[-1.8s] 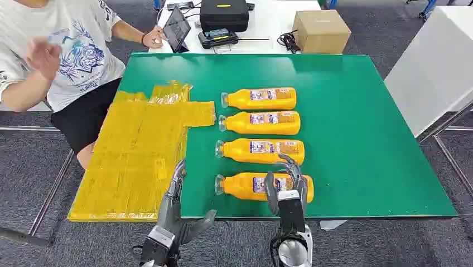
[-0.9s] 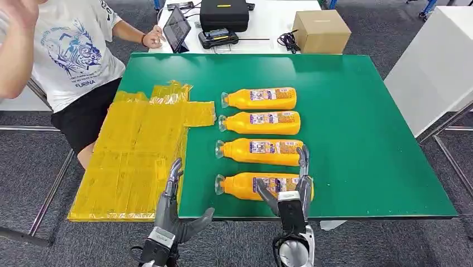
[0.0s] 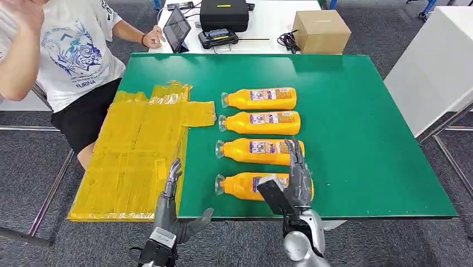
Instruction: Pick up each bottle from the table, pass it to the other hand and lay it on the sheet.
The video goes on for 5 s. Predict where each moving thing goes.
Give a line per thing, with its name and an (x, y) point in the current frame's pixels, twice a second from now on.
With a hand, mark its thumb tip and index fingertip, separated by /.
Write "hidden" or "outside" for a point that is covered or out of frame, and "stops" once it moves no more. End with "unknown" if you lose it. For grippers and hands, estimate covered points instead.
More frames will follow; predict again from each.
left robot hand: (212, 209)/(179, 159) (210, 209)/(177, 160) (206, 207)/(169, 159) (205, 205)/(167, 156) (209, 190)/(170, 140) (210, 177)/(171, 125) (206, 172)/(169, 120) (203, 168)/(170, 121) (198, 165)/(165, 122) (199, 165)/(166, 122) (202, 165)/(171, 122)
right robot hand: (260, 182)/(287, 140) (253, 176)/(278, 134) (246, 173)/(268, 130) (243, 168)/(266, 120) (249, 162)/(270, 114) (254, 155)/(273, 108) (253, 149)/(267, 101) (253, 166)/(257, 117) (274, 187)/(271, 139) (281, 194)/(276, 148) (285, 201)/(286, 162)
human hand on the left: (43, 7)/(22, 0) (67, 0)/(52, 0) (70, 1)/(56, 0) (69, 38)/(47, 24) (81, 96)/(64, 101) (91, 143)/(79, 163) (94, 144)/(86, 164) stops

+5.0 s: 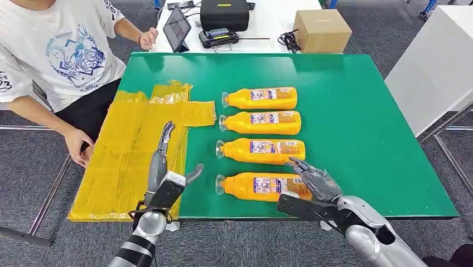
orange juice bottle: (265, 187) (265, 187) (265, 187) (265, 187) (265, 187) (265, 187) (268, 182) (266, 178) (265, 171) (257, 161) (248, 160)
left robot hand: (202, 165)/(171, 122) (205, 167)/(177, 122) (212, 167)/(185, 122) (217, 168)/(192, 123) (220, 173)/(196, 128) (223, 173)/(202, 131) (227, 167)/(206, 128) (215, 168)/(186, 128) (199, 162)/(165, 126) (211, 174)/(191, 131) (219, 181)/(201, 137)
right robot hand: (285, 201)/(286, 162) (282, 195)/(283, 149) (283, 198)/(280, 153) (285, 202)/(277, 158) (286, 209)/(275, 167) (285, 212)/(275, 170) (285, 209)/(280, 171) (278, 203)/(282, 171) (276, 199)/(285, 167) (267, 192)/(280, 154) (257, 192)/(271, 152)

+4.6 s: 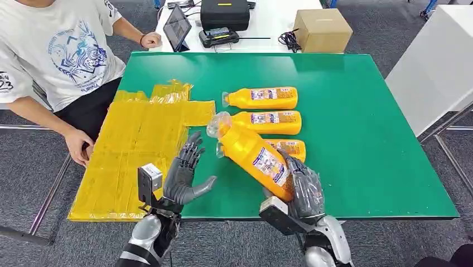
orange juice bottle: (255, 159) (246, 160) (237, 160) (227, 163) (217, 168) (208, 173) (202, 172) (185, 152) (150, 129) (120, 136) (90, 143)
left robot hand: (215, 178)/(199, 133) (220, 181)/(202, 138) (225, 185)/(205, 143) (225, 186)/(207, 145) (222, 184)/(209, 147) (219, 183)/(211, 148) (217, 178)/(209, 145) (204, 157)/(179, 132) (173, 136)/(134, 120) (143, 144)/(122, 125) (113, 152)/(110, 129)
right robot hand: (265, 190)/(279, 150) (255, 192)/(270, 152) (244, 193)/(261, 154) (234, 196)/(250, 157) (224, 200)/(238, 160) (215, 204)/(226, 163) (211, 207)/(225, 161) (222, 202)/(239, 149) (241, 191)/(253, 132) (245, 190)/(249, 128) (249, 189)/(246, 125)
human hand on the left: (94, 143)/(87, 164) (94, 143)/(87, 164) (94, 143)/(87, 164) (94, 143)/(87, 164) (93, 143)/(87, 164) (93, 143)/(87, 164) (93, 143)/(87, 164) (94, 127)/(93, 144) (98, 97)/(104, 107) (105, 82)/(110, 90) (111, 67)/(117, 73)
human hand on the right: (156, 34)/(160, 41) (156, 34)/(160, 41) (156, 34)/(160, 41) (156, 34)/(160, 41) (156, 34)/(160, 41) (155, 34)/(160, 41) (156, 34)/(160, 41) (153, 29)/(158, 36) (150, 24)/(155, 31) (152, 30)/(157, 37) (154, 36)/(158, 44)

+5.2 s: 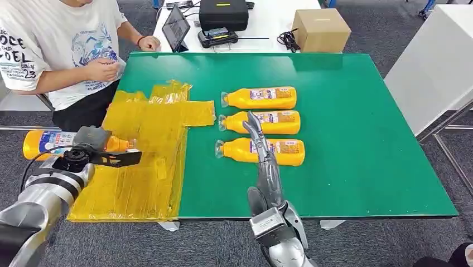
orange juice bottle: (78, 145) (97, 144) (115, 143) (134, 142) (134, 148) (134, 154) (135, 157) (138, 145) (144, 113) (149, 88) (149, 88)
orange juice bottle: (262, 151) (264, 160) (266, 169) (268, 178) (267, 183) (267, 187) stops
left robot hand: (101, 155)/(106, 131) (117, 154)/(123, 130) (132, 154)/(140, 129) (148, 153)/(157, 128) (149, 159)/(159, 132) (151, 165)/(161, 136) (154, 164)/(163, 132) (143, 153)/(146, 124) (111, 131)/(102, 110) (90, 116)/(72, 101) (112, 133)/(95, 111)
right robot hand: (251, 189)/(245, 123) (247, 188)/(240, 125) (242, 188)/(236, 127) (237, 187)/(232, 129) (236, 187)/(230, 129) (234, 186)/(229, 130) (232, 184)/(226, 129) (229, 180)/(228, 127) (225, 174)/(235, 126) (224, 171)/(242, 126) (240, 179)/(248, 134)
human hand on the left: (113, 61)/(120, 66) (158, 98)/(157, 106) (202, 134)/(195, 147) (247, 171)/(232, 188) (187, 105)/(183, 122) (127, 40)/(133, 56) (103, 48)/(108, 58) (99, 65)/(103, 70) (113, 68)/(117, 75) (122, 77)/(125, 86) (110, 109)/(108, 122)

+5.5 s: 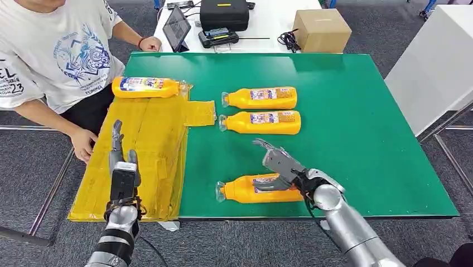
orange juice bottle: (267, 188) (267, 188) (267, 188) (267, 188) (267, 188) (268, 187) (268, 187) (266, 187) (265, 183) (265, 167) (278, 141)
left robot hand: (133, 150)/(119, 121) (138, 151)/(125, 121) (147, 151)/(136, 121) (163, 149)/(155, 118) (166, 143)/(158, 113) (170, 141)/(163, 110) (173, 140)/(166, 108) (175, 140)/(167, 107) (173, 141)/(167, 110) (165, 149)/(159, 120) (166, 154)/(164, 122)
right robot hand: (256, 187)/(253, 142) (289, 186)/(282, 142) (301, 190)/(289, 146) (282, 200)/(266, 158) (279, 203)/(264, 162) (282, 204)/(271, 165) (284, 205)/(277, 167) (283, 206)/(278, 171) (281, 205)/(279, 170) (273, 196)/(285, 163) (276, 176)/(299, 145)

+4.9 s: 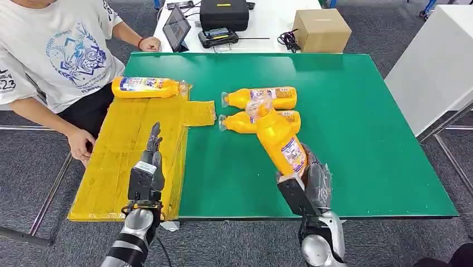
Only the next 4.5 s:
orange juice bottle: (280, 140) (270, 145) (268, 146) (239, 155) (229, 162) (219, 170) stops
orange juice bottle: (261, 122) (261, 122) (261, 122) (261, 122) (261, 122) (261, 122) (261, 122) (263, 125) (277, 145) (295, 183)
left robot hand: (159, 153)/(158, 123) (197, 159)/(186, 117) (210, 164)/(188, 116) (228, 185)/(220, 123) (231, 183)/(222, 125) (234, 181)/(224, 127) (232, 180)/(225, 127) (232, 179)/(226, 130) (233, 178)/(231, 141) (232, 178)/(231, 151)
right robot hand: (279, 176)/(302, 144) (266, 177)/(291, 148) (264, 179)/(288, 150) (232, 189)/(257, 163) (222, 196)/(247, 171) (211, 202)/(237, 180) (208, 202)/(235, 179) (210, 200)/(235, 174) (212, 199)/(236, 172) (212, 198)/(235, 170)
human hand on the right: (156, 40)/(160, 48) (156, 40)/(160, 48) (156, 40)/(160, 48) (155, 40)/(159, 48) (156, 40)/(159, 48) (156, 40)/(160, 48) (148, 24)/(154, 32) (195, 101)/(211, 100) (235, 146)/(246, 146) (246, 179)/(259, 184)

